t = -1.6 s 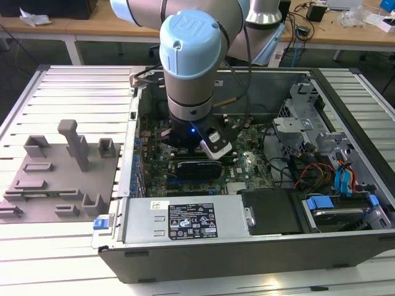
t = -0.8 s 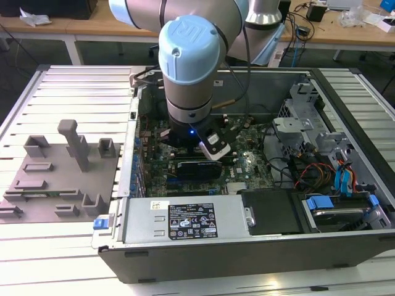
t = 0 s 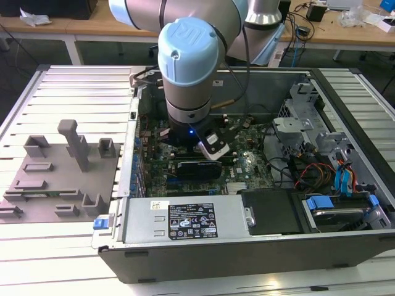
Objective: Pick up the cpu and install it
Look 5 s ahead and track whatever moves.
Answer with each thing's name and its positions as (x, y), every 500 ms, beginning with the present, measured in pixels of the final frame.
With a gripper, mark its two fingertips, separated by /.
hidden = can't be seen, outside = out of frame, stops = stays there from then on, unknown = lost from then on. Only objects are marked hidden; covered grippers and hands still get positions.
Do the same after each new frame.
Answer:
gripper: (190, 149)/(190, 149) (189, 149)/(189, 149) (189, 149)/(189, 149) (189, 147)/(189, 147) (190, 145)/(189, 145) (191, 145)/(191, 145) (198, 144)/(198, 144) (200, 139)/(200, 139) (206, 139)/(206, 139) stops

